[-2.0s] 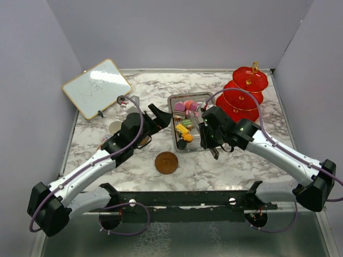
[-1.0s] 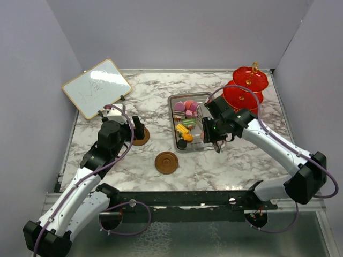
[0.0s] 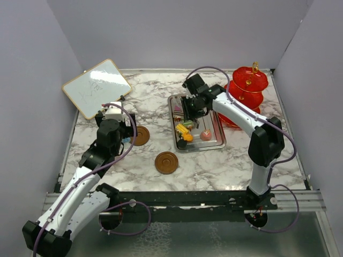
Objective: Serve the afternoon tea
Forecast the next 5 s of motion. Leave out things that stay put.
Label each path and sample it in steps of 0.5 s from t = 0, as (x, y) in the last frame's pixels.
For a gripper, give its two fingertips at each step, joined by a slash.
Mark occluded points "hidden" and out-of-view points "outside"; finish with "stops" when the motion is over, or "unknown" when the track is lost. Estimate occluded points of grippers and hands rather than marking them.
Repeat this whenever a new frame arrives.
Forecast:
metal serving tongs: (190, 111) (204, 128) (218, 146) (217, 146) (215, 146) (230, 137) (241, 131) (248, 126) (247, 121) stops
round peach-pink pastry: (206, 135) (206, 135) (206, 135) (206, 135) (206, 135) (226, 122) (241, 117) (250, 116) hidden hidden hidden
robot's right gripper: (185, 121)/(190, 120) (193, 124)/(199, 122) (216, 154)/(223, 153) (213, 155)/(221, 154) (214, 155)/(220, 154) (225, 145)/(231, 146) (237, 138)/(242, 141) (241, 131)/(245, 134) (237, 123)/(241, 126) (239, 123)/(243, 126) (241, 123)/(247, 127)

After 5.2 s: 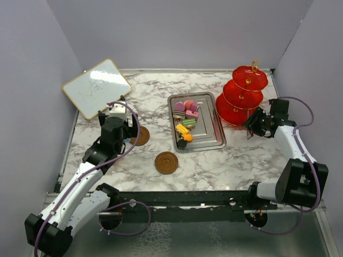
metal serving tongs: (250, 123) (248, 130) (242, 133) (236, 137) (232, 132) (228, 127) (212, 116) (196, 106) (193, 106) (190, 107) (191, 110)
robot's right gripper: (243, 126)/(248, 130) (243, 135)/(249, 139) (240, 141)/(245, 145) (230, 144)/(235, 147) (225, 138)/(230, 139) (222, 135)/(227, 136) (213, 130)/(218, 130) (194, 116)/(200, 115) (188, 114)/(194, 112) (189, 117)/(195, 115) (190, 121)/(196, 119)

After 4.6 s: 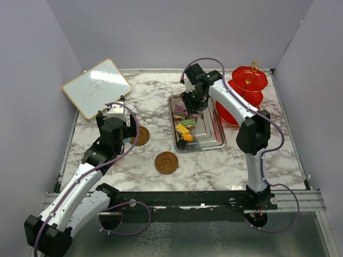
metal serving tongs: (190, 107) (191, 110) (200, 113) (210, 126) (220, 140) (226, 142) (226, 142) (226, 145) (224, 143) (222, 140) (218, 136)
purple pastry: (180, 107) (180, 106) (187, 103) hidden hidden (217, 139) (217, 139) (217, 140) (216, 140) (214, 137) (209, 132)
robot's right gripper: (189, 117)/(195, 115) (190, 121)/(196, 119) (196, 123)/(201, 121) (216, 146)/(221, 145) (218, 149)/(223, 148) (224, 152)/(231, 151) (224, 154)/(232, 153) (224, 157)/(231, 156) (223, 156)/(232, 154) (224, 153)/(231, 152) (217, 144)/(223, 144)

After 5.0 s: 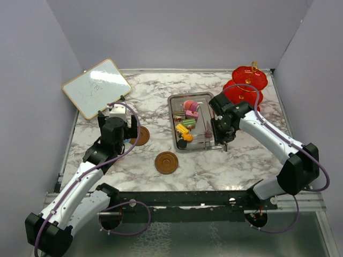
metal serving tongs: (217, 137) (218, 141) (221, 149) (222, 149) (222, 148) (220, 147) (222, 135) (226, 123) (224, 122) (226, 120) (227, 119)
purple pastry: (208, 132) (210, 132) (212, 135) (213, 139) (214, 139) (213, 138) (216, 123) (222, 108) (219, 106) (221, 104) hidden
robot's right gripper: (216, 144)/(222, 144) (216, 148)/(223, 148) (219, 157)/(226, 157) (220, 157)/(228, 157) (219, 158)/(229, 157) (219, 156)/(225, 155) (221, 143)/(227, 143) (223, 130)/(228, 131) (221, 130)/(226, 131) (223, 128)/(228, 128) (227, 127)/(232, 127)

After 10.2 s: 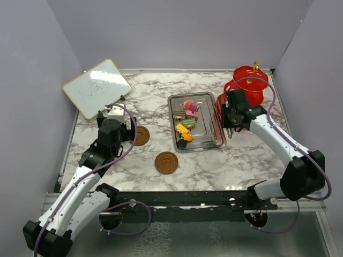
metal serving tongs: (227, 118) (217, 125) (214, 126) (211, 127) (208, 127) (208, 120) (208, 116) (207, 116) (206, 118) (204, 115) (207, 112)
robot's right gripper: (222, 125)/(227, 125) (214, 135)/(219, 134) (211, 135)/(216, 134) (207, 135)/(213, 134) (207, 137)/(213, 135) (206, 133)/(213, 131) (204, 123)/(212, 121) (205, 126)/(212, 126) (202, 127)/(209, 127) (202, 124)/(206, 124) (209, 122)/(214, 121)

